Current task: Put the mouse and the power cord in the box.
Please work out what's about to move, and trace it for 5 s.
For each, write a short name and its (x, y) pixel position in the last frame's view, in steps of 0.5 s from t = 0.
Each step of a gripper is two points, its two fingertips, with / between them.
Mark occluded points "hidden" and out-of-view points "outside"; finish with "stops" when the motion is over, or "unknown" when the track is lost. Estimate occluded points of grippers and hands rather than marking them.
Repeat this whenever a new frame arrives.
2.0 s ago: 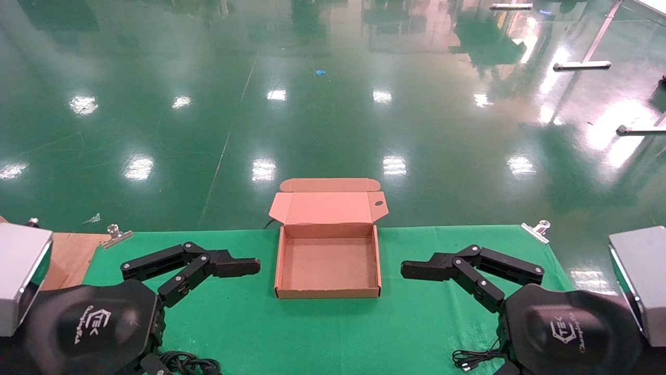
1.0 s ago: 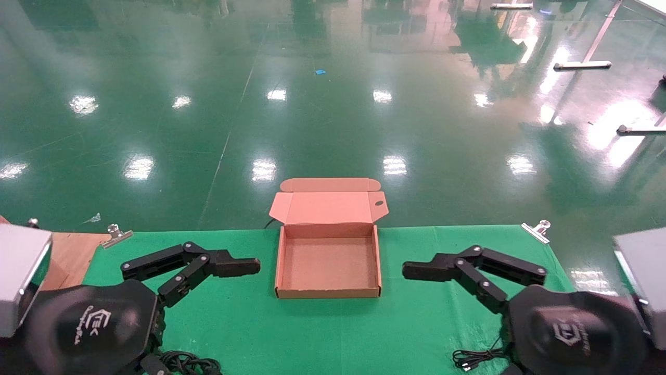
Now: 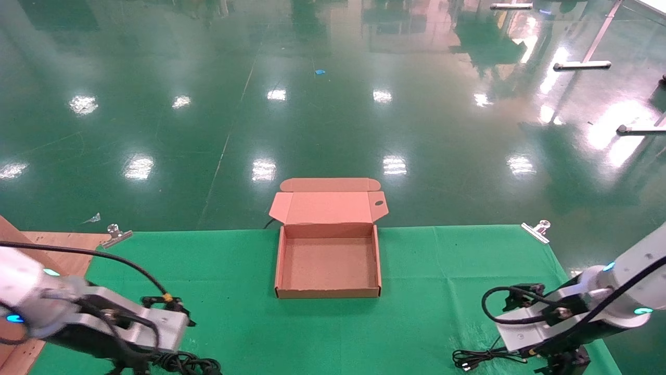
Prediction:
black bundled power cord: (187, 367) (187, 367) (187, 367) (187, 367) (187, 368) (186, 371) (188, 361) (202, 304) (246, 238) (286, 199) (301, 206)
black wired mouse: (543, 353) (543, 353) (543, 353) (543, 353) (543, 354) (543, 355) (530, 342) (464, 278) (409, 221) (387, 212) (371, 214)
robot's left gripper: outside/(195, 333) outside/(194, 342) outside/(184, 343) (163, 374)/(180, 332) outside/(177, 347) outside/(177, 368) outside/(177, 369) (186, 322)/(191, 313) (240, 229)/(243, 220) (271, 207)/(274, 198) (293, 191)/(295, 184)
robot's right gripper: outside/(505, 331) outside/(487, 338) outside/(476, 336) outside/(477, 339) outside/(478, 347) outside/(485, 361) (488, 365)/(485, 360) (466, 291)/(465, 287) (413, 216)/(411, 213) (375, 195)/(373, 192) (375, 198)/(374, 195)

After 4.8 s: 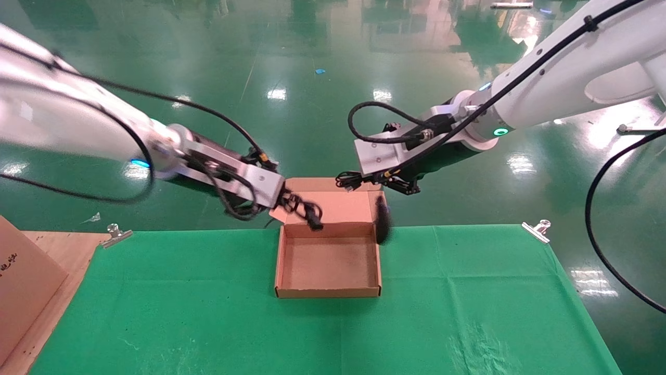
black bundled power cord: (289, 203) (317, 210) (312, 241) (313, 247) stops
black wired mouse: (376, 210) (363, 219) (400, 244) (375, 236) (353, 224) (348, 221) (351, 235) (347, 240) (347, 249) (348, 251) (350, 255)
robot's left gripper: (283, 193)/(286, 185) (305, 217)/(306, 209) (308, 242)/(309, 234) (308, 245)/(310, 231) (275, 240)/(277, 213) (251, 242)/(250, 206) stops
robot's right gripper: (372, 193)/(371, 189) (381, 216)/(380, 213) (386, 234)/(385, 231) (376, 232)/(375, 228) (348, 210)/(347, 207) (336, 224)/(335, 221) (335, 234)/(334, 231) (327, 244)/(326, 241) (330, 255)/(329, 252) (334, 264)/(333, 261) (341, 260)/(340, 256)

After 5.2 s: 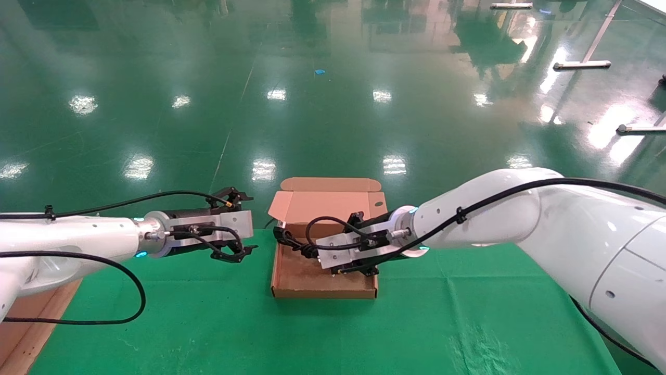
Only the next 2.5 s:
robot's left gripper: (251, 242)/(250, 206) (258, 243)/(255, 206) (282, 242)/(271, 203) (289, 241)/(272, 198) (278, 268)/(263, 211) (249, 365)/(250, 272)
robot's right gripper: (341, 261)/(340, 256) (336, 281)/(333, 265) (314, 326)/(317, 288) (311, 340)/(322, 287) (346, 348)/(357, 281) outside/(407, 294)

